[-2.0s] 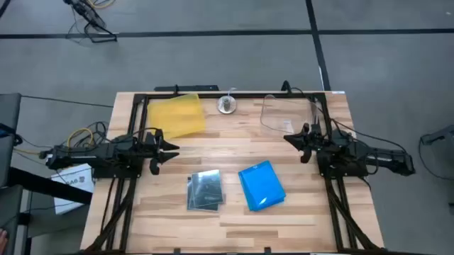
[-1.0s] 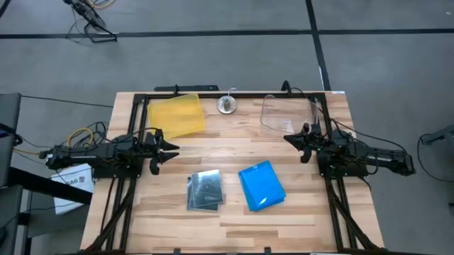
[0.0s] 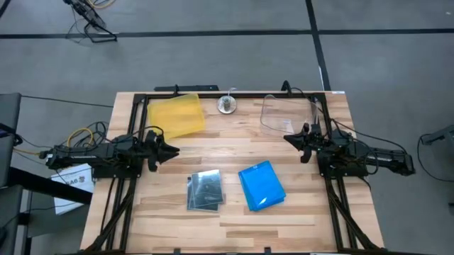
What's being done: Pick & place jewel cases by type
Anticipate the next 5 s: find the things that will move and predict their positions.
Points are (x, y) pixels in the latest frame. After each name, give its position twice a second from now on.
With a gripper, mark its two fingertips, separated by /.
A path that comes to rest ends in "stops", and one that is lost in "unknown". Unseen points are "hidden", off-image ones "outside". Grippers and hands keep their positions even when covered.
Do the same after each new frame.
robot's left gripper: (180, 151)/(179, 155) (179, 141)/(179, 141) (181, 143)/(180, 141) (190, 151)/(193, 151) (193, 166)/(197, 166) (193, 169)/(196, 170) (191, 175)/(194, 176) (189, 179)/(193, 179) (186, 185)/(190, 185) (184, 187)/(188, 187) (186, 193)/(189, 194)
robot's right gripper: (283, 137)/(283, 137) (283, 137)/(283, 137) (283, 137)/(283, 137) (285, 134)/(285, 134) (285, 136)/(285, 136) (261, 144)/(261, 144) (237, 158)/(237, 158) (233, 163)/(233, 163) (235, 165)/(235, 165) (235, 164)/(235, 164) (234, 168)/(234, 168)

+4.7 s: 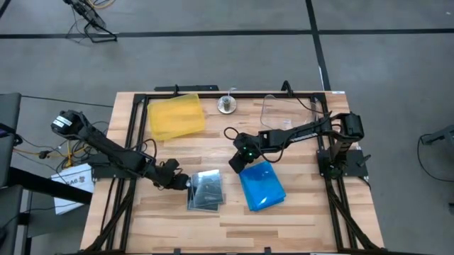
robot's left gripper: (184, 188)/(187, 189) (191, 194)/(195, 194) (193, 189)/(196, 189) (192, 187)/(196, 188) (192, 189)/(195, 190) (187, 191)/(191, 192) (190, 190)/(193, 191) (189, 187)/(193, 188) (194, 191)/(197, 192) (195, 186)/(199, 187) (200, 181)/(202, 182)
robot's right gripper: (235, 163)/(235, 163) (232, 173)/(232, 173) (233, 177)/(233, 177) (229, 184)/(229, 184) (223, 185)/(223, 185) (222, 184)/(222, 184) (222, 184)/(222, 184) (221, 184)/(221, 184) (221, 181)/(221, 181) (221, 182)/(221, 182) (217, 181)/(217, 181)

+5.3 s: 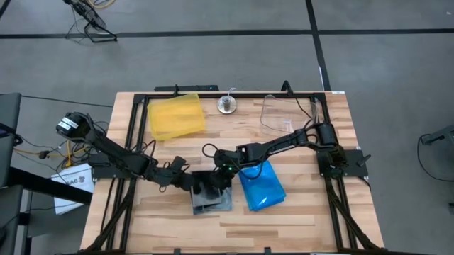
black jewel case: (206, 188) (205, 190) (203, 184) (204, 162) (194, 147) (193, 136) (206, 135) (219, 134) (223, 132) (227, 134) (215, 121)
clear-lidded jewel case: (216, 193) (216, 194) (214, 192) (214, 182) stops
robot's left gripper: (199, 182)/(200, 182) (198, 184)/(198, 184) (198, 177)/(198, 177) (197, 157)/(198, 157) (187, 144)/(187, 145) (185, 136)/(185, 137) (197, 132)/(197, 133) (212, 132)/(212, 132) (214, 129)/(214, 129) (218, 130)/(218, 131) (206, 117)/(206, 118)
robot's right gripper: (216, 180)/(216, 180) (217, 182)/(217, 182) (236, 173)/(236, 173) (268, 158)/(268, 158) (284, 150)/(284, 150) (289, 142)/(289, 142) (287, 139)/(287, 139) (274, 156)/(274, 156) stops

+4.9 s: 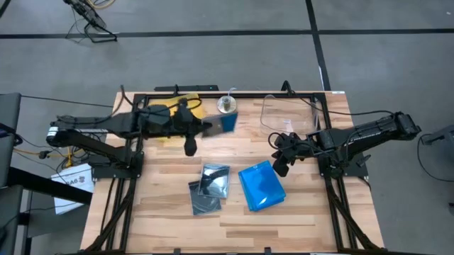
black jewel case: (219, 125) (197, 105) (174, 108) (169, 111) (167, 113) (170, 115) (171, 116) (172, 117) (172, 118) (174, 118) (176, 118)
robot's left gripper: (211, 122)/(211, 123) (189, 107)/(189, 108) (182, 114)/(182, 115) (173, 114)/(173, 114) (172, 113)/(173, 114) (175, 117)/(175, 118) (175, 117)/(176, 117) (176, 119)/(177, 120) (176, 120)/(177, 122) stops
robot's right gripper: (272, 156)/(272, 156) (272, 154)/(272, 154) (272, 150)/(272, 150) stops

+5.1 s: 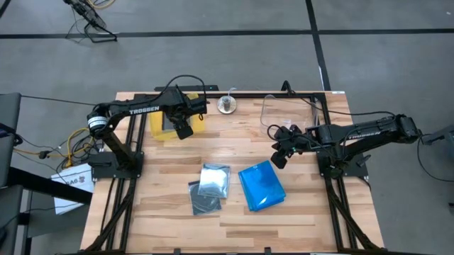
robot's left gripper: (174, 117)/(177, 124) (174, 117)/(177, 123) (177, 109)/(181, 116) (180, 105)/(185, 111) (192, 118)/(197, 124) (193, 131)/(197, 135) (192, 142)/(195, 144) (193, 153)/(195, 156) (191, 162)/(194, 165) (181, 175)/(185, 176) (180, 181)/(185, 183)
robot's right gripper: (272, 147)/(272, 147) (272, 147)/(272, 147) (272, 147)/(272, 147) (271, 147)/(271, 147) (271, 147)/(271, 147) (271, 147)/(271, 147) (270, 146)/(270, 146) (270, 147)/(270, 147) (267, 147)/(267, 147) (259, 159)/(259, 159) (247, 173)/(247, 173)

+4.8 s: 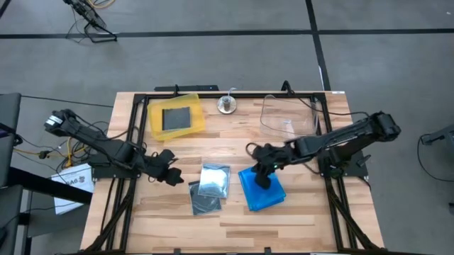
robot's left gripper: (179, 180)/(184, 182) (180, 181)/(185, 183) (179, 182)/(184, 184) (178, 178)/(182, 181) (184, 177)/(189, 181) (193, 175)/(198, 179) (197, 172)/(203, 176) (198, 172)/(204, 176) (206, 178)/(212, 181) (212, 180)/(216, 183) (208, 182)/(210, 182)
robot's right gripper: (251, 171)/(251, 171) (248, 171)/(248, 171) (247, 172)/(247, 172) (236, 180)/(236, 180) (231, 188)/(231, 188) (237, 182)/(237, 182) (233, 182)/(233, 182) (233, 180)/(233, 180) (232, 179)/(232, 179) (227, 177)/(227, 177) (226, 181)/(226, 181)

